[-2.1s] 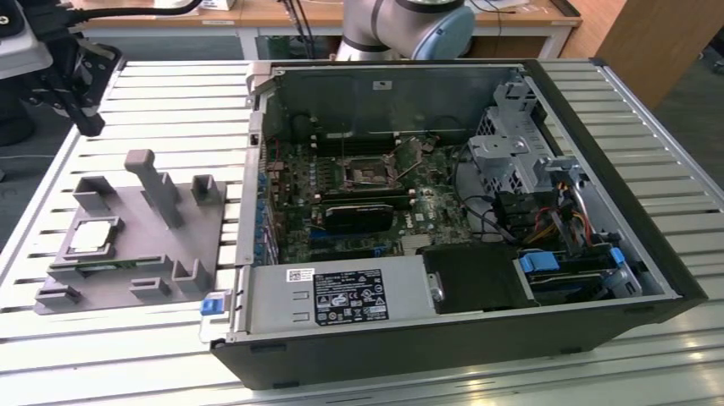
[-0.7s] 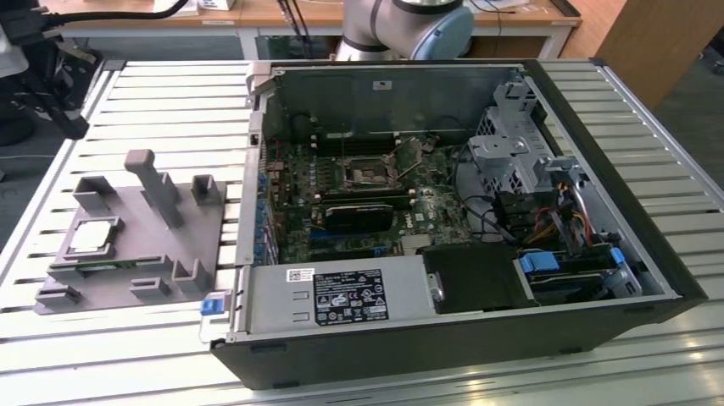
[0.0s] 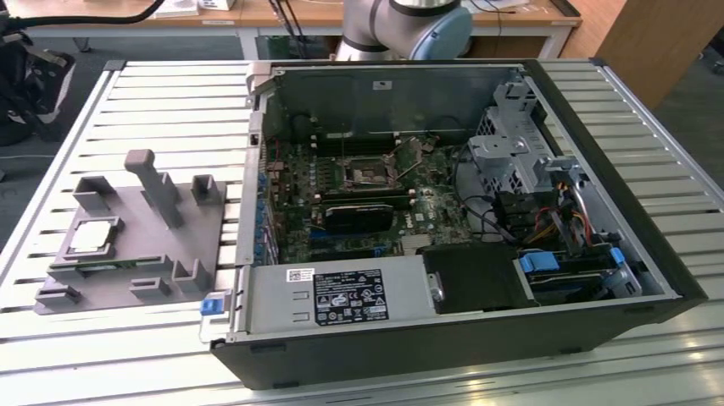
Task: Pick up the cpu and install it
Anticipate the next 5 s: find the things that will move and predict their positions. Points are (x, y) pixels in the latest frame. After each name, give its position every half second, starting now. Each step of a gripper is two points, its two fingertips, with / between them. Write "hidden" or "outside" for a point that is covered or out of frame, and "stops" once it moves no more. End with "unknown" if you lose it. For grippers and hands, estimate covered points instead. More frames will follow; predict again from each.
gripper: (62, 154)/(62, 154) (43, 155)/(43, 155) (30, 157)/(30, 157) (25, 158)/(24, 158) (26, 160)/(25, 160) (29, 165)/(28, 165) (33, 172)/(32, 172) (36, 180)/(35, 180) (48, 190)/(29, 190) (62, 195)/(23, 196) (74, 198)/(24, 200)

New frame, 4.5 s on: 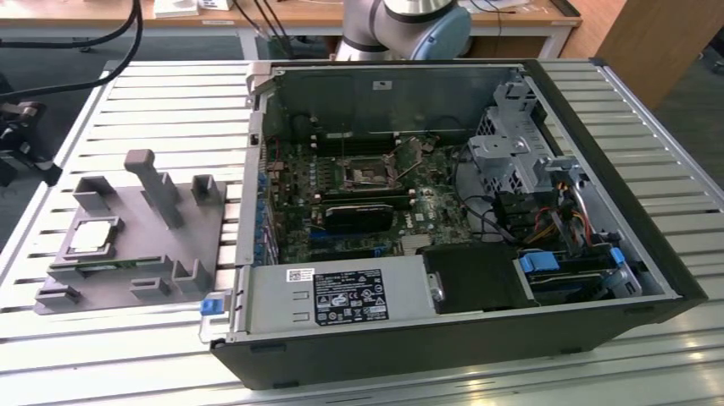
gripper: (62, 195)/(23, 196) (74, 198)/(24, 200) (78, 202)/(28, 206) (82, 206)/(33, 209) (85, 212)/(37, 213) (85, 214)/(38, 215) (85, 216)/(37, 217) (87, 219)/(40, 220) (90, 223)/(44, 224) (94, 227)/(48, 228) (96, 230)/(50, 231)

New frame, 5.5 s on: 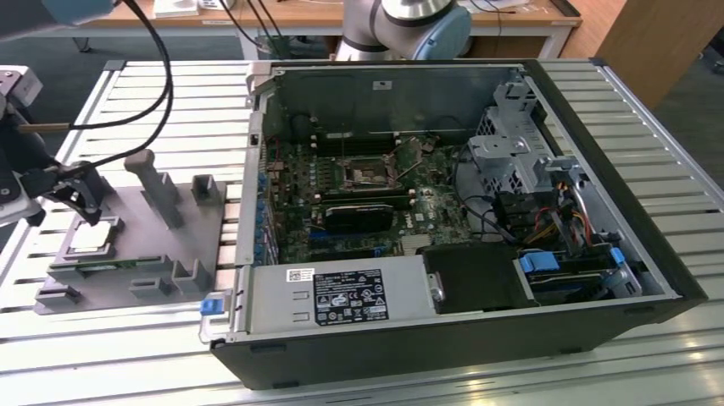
gripper: (101, 232)/(51, 233) (104, 234)/(54, 236) (109, 237)/(54, 238) (112, 239)/(58, 241) (115, 242)/(63, 243) (118, 245)/(66, 246) (119, 246)/(69, 247) (117, 245)/(72, 247) stops

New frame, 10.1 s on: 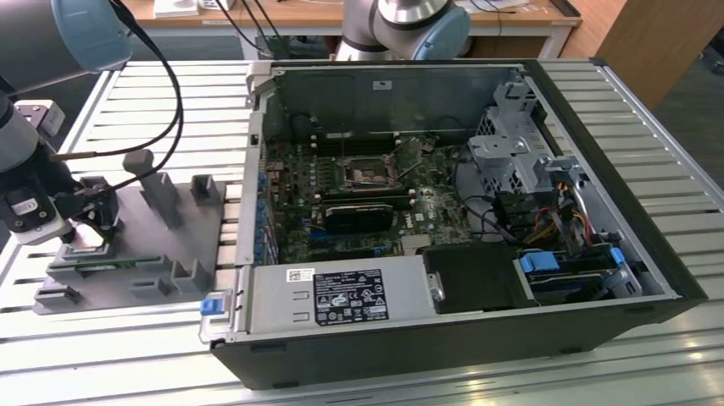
square silver CPU chip: (89, 235) (87, 233) (85, 231) (83, 229) (81, 228) (80, 227) stops
gripper: (114, 246)/(77, 248) (113, 246)/(79, 248) (109, 243)/(76, 245) (106, 239)/(72, 241) (106, 239)/(72, 241) (105, 238)/(71, 240) stops

